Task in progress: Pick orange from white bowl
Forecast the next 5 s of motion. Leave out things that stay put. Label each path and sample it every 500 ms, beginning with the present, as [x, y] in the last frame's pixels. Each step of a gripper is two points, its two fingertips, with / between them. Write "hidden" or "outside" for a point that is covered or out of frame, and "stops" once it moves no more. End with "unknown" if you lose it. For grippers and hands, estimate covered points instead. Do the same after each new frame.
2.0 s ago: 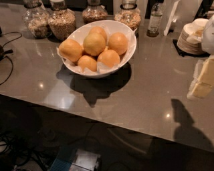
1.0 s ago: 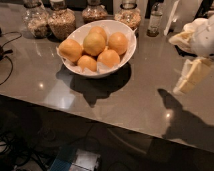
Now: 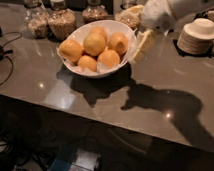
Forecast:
robot gripper: [132, 62]/[121, 15] [112, 57]/[102, 14] [100, 54]/[91, 16] [95, 54]/[89, 18] [94, 56]/[100, 20] [93, 57]/[110, 23] [91, 60]/[109, 29] [86, 59]/[107, 32] [81, 57]/[103, 33] [80, 57]/[100, 34] [82, 61]/[97, 34]

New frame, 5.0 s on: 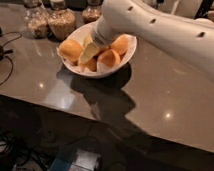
yellowish orange: [94, 44] [95, 44] [95, 44] [95, 44] [95, 44] [95, 44] [94, 44] [96, 44] [96, 44] [93, 44] [89, 42]
robot gripper: [82, 61]/[97, 34] [83, 63]/[96, 34] [84, 62]/[96, 34] [84, 62]/[97, 33] [84, 62]/[97, 33] [84, 62]/[97, 33] [88, 55]/[98, 37] [89, 55]/[99, 38] [88, 55]/[99, 38] [86, 54]/[97, 37] [83, 52]/[93, 34]

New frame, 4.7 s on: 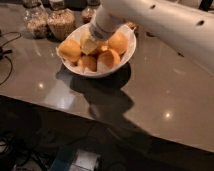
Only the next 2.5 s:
yellowish orange: [92, 43] [88, 41] [88, 39] [91, 33] [104, 25] [114, 22]
robot gripper: [85, 53]/[95, 36] [82, 52]/[92, 33] [82, 50]/[92, 31] [84, 44]/[96, 25] [95, 37]/[109, 18] [104, 34]/[119, 15]

